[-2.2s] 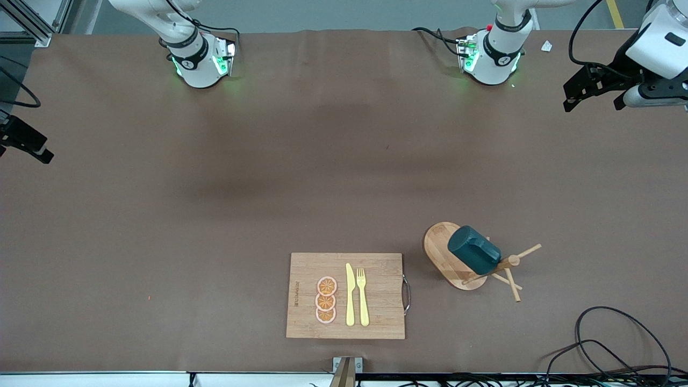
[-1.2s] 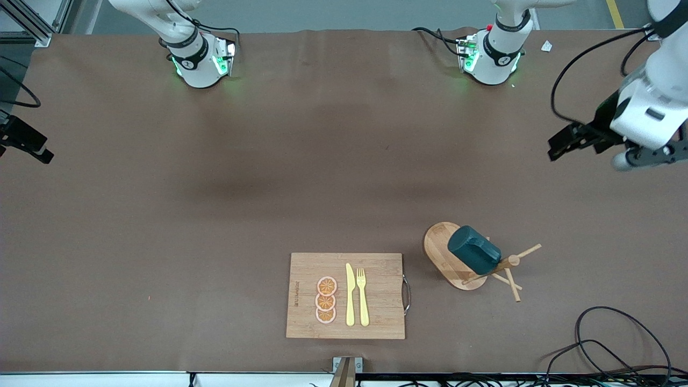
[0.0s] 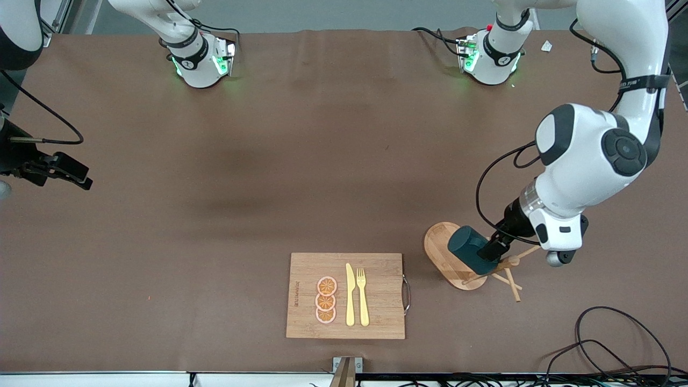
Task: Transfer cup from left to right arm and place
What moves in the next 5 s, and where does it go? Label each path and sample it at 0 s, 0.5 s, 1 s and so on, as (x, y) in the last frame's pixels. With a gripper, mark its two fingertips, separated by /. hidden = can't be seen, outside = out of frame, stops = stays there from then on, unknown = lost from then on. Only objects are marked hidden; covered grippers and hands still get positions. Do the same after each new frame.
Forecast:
dark teal cup: (474, 249) (473, 249) (458, 244) (442, 240) (424, 234) (390, 220) (362, 209) (346, 207) (335, 206) (330, 198) (329, 196)
robot's left gripper: (481, 255)/(498, 230) (473, 258)/(486, 231) (464, 259)/(475, 232) (462, 261)/(472, 238) (408, 236)/(425, 217) (361, 208)/(385, 194) (342, 204)/(365, 192) (329, 202)/(353, 193) (321, 205)/(344, 201) (315, 198)/(342, 193) (311, 173)/(337, 164)
robot's right gripper: (47, 182)/(89, 186) (36, 182)/(80, 186) (29, 182)/(73, 186) stops

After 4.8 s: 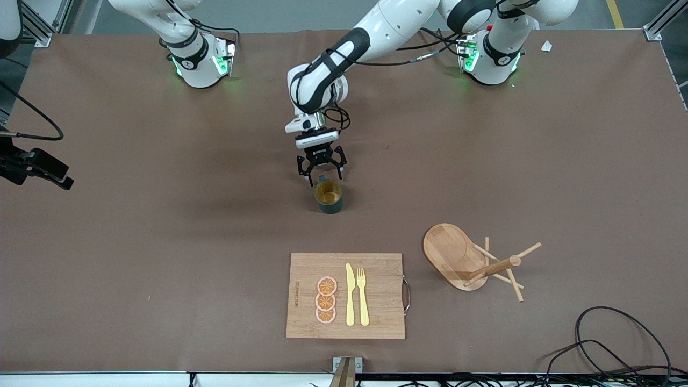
dark teal cup: (329, 196) (329, 196) (329, 196) (329, 196) (329, 196) (329, 196) (329, 196) (329, 196) (329, 197) (297, 219) (248, 242)
robot's left gripper: (313, 185)/(339, 179) (312, 152)/(338, 140) (330, 145)/(359, 127) (422, 181)/(457, 159) (526, 193)/(567, 177) (575, 166)/(622, 159) (595, 144)/(642, 142) (587, 137)/(634, 135) stops
robot's right gripper: (26, 181)/(69, 186) (26, 181)/(69, 186) (39, 184)/(82, 188) (132, 210)/(171, 209) (234, 204)/(266, 214) (288, 205)/(315, 220) (319, 197)/(342, 215) (327, 200)/(344, 214) (336, 206)/(337, 207) (312, 218)/(313, 218) (252, 241)/(254, 242)

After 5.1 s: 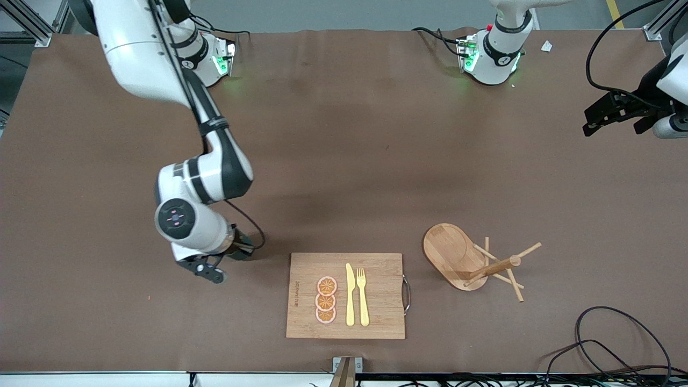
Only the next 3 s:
dark teal cup: (237, 246) (182, 255) (159, 252) (164, 237) stops
robot's left gripper: (587, 133)/(634, 130) (587, 133)/(634, 131) (586, 134)/(633, 132) (580, 135)/(627, 134) (573, 142)/(620, 142) (569, 145)/(616, 144) (564, 142)/(611, 142)
robot's right gripper: (240, 246)/(241, 246) (180, 257)/(181, 257) (158, 254)/(159, 254) (162, 237)/(163, 238) (155, 235)/(165, 240) (95, 237)/(131, 240) (34, 186)/(80, 184)

